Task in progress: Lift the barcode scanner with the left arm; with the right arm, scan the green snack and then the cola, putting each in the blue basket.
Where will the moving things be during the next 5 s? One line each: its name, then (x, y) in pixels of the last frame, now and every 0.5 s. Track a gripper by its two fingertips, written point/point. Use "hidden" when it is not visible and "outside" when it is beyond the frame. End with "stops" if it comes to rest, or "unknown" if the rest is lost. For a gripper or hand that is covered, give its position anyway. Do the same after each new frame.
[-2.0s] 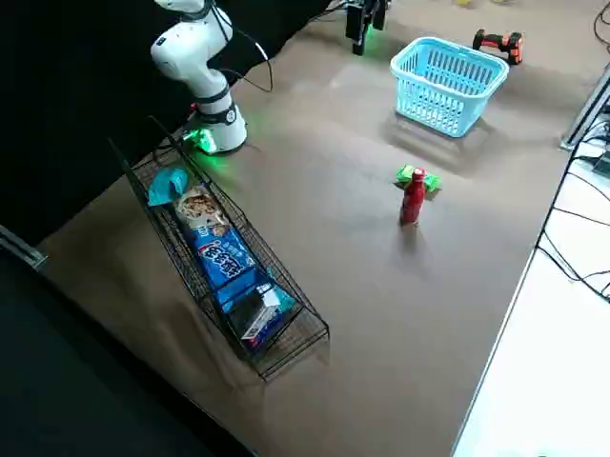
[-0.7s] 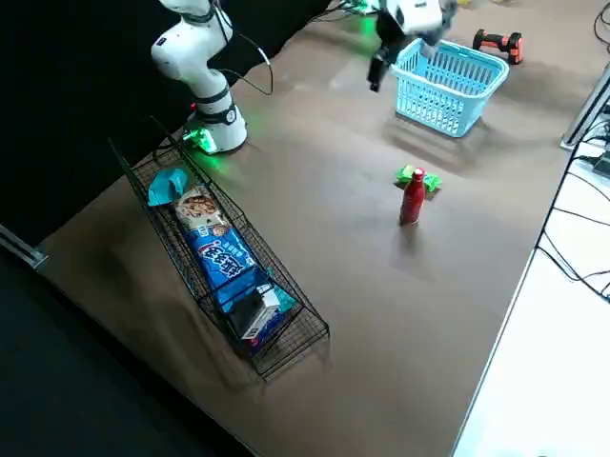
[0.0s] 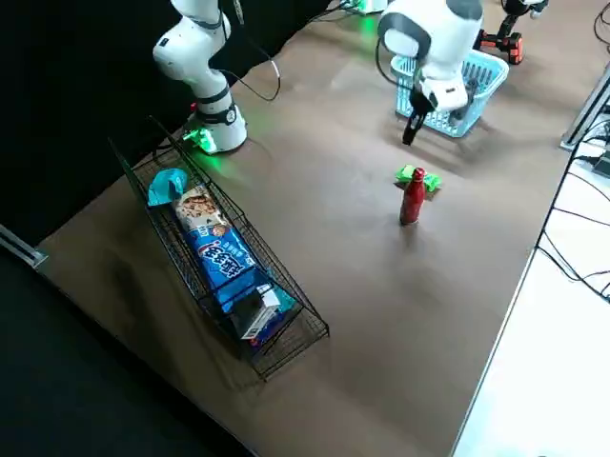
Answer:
green snack packet: (418, 180) (418, 180) (418, 180) (419, 180) (420, 178) (425, 132) (430, 80) (439, 39) (452, 11) (461, 1) (466, 2)
black and orange barcode scanner: (499, 46) (502, 42) (505, 38) (507, 34) hidden hidden hidden hidden hidden hidden hidden
left gripper: (406, 145)/(415, 130) (410, 159)/(419, 145) (414, 173)/(423, 160) (418, 184)/(426, 172) (419, 181)/(423, 174) (423, 136)/(427, 130) (428, 84)/(432, 78) (430, 56)/(435, 50) outside outside outside

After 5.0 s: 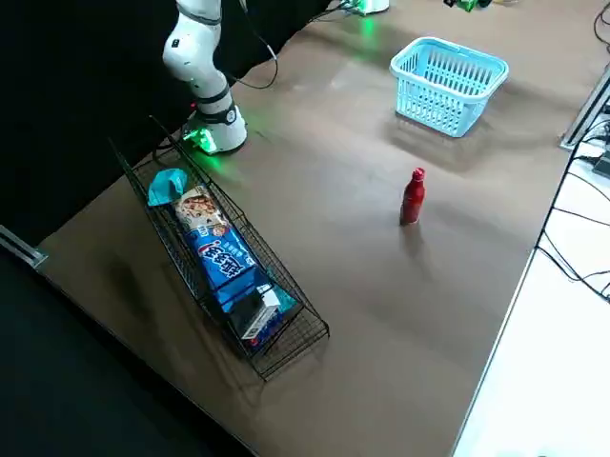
green snack packet: (466, 2) (466, 2) (466, 2) (465, 3) (463, 11) (456, 37) (452, 55) hidden hidden hidden hidden
left gripper: outside outside outside outside outside outside (448, 64)/(452, 58) (449, 81)/(450, 73) (449, 98)/(448, 87) (446, 118)/(444, 106) (434, 145)/(436, 132)

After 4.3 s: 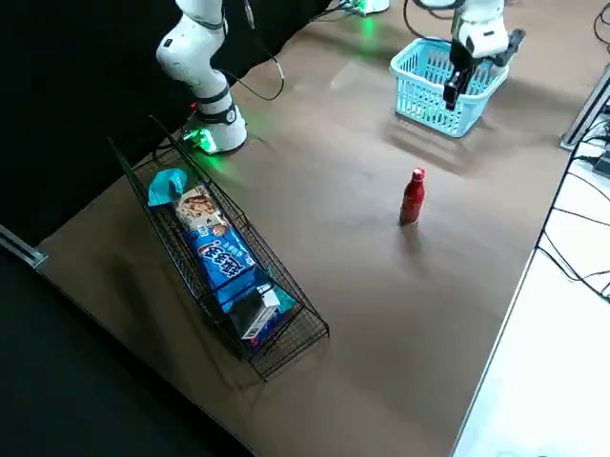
red cola bottle: (413, 198) (413, 198) (413, 198) (413, 198) (413, 198) (409, 177) (407, 152) (419, 109) (430, 66) (443, 39) (457, 12)
left gripper: (450, 109)/(447, 97) (438, 136)/(439, 123) (426, 163)/(430, 150) (415, 188)/(422, 175) (415, 188)/(421, 180) (412, 168)/(420, 162) (412, 145)/(421, 139) (424, 99)/(434, 93) (437, 53)/(446, 46) outside outside

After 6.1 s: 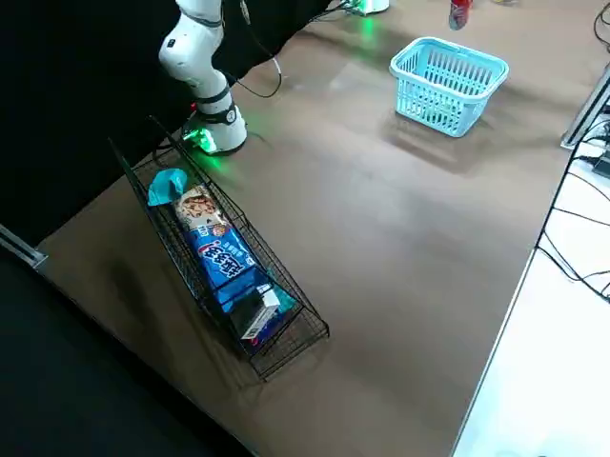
red cola bottle: (460, 6) (459, 8) (458, 10) (456, 15) (447, 35) (439, 56) (433, 69) (430, 74) (428, 78) stops
black and orange barcode scanner: hidden hidden hidden (487, 1) (491, 8) (496, 14) (498, 22) (495, 31) (493, 40) stops
left gripper: outside outside outside outside outside outside (436, 60)/(439, 52) (434, 63)/(437, 55) (432, 67)/(435, 59) (438, 57)/(438, 44) (442, 50)/(440, 31)
right gripper: outside outside outside outside outside outside (495, 23)/(499, 15) (495, 32)/(499, 24) (495, 41)/(498, 32) outside outside

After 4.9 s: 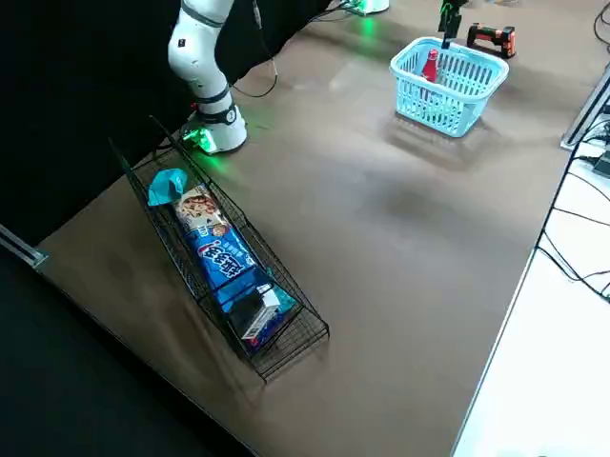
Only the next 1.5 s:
left gripper: (444, 49)/(441, 30) (427, 56)/(428, 37) (411, 64)/(415, 44) (397, 70)/(405, 49)

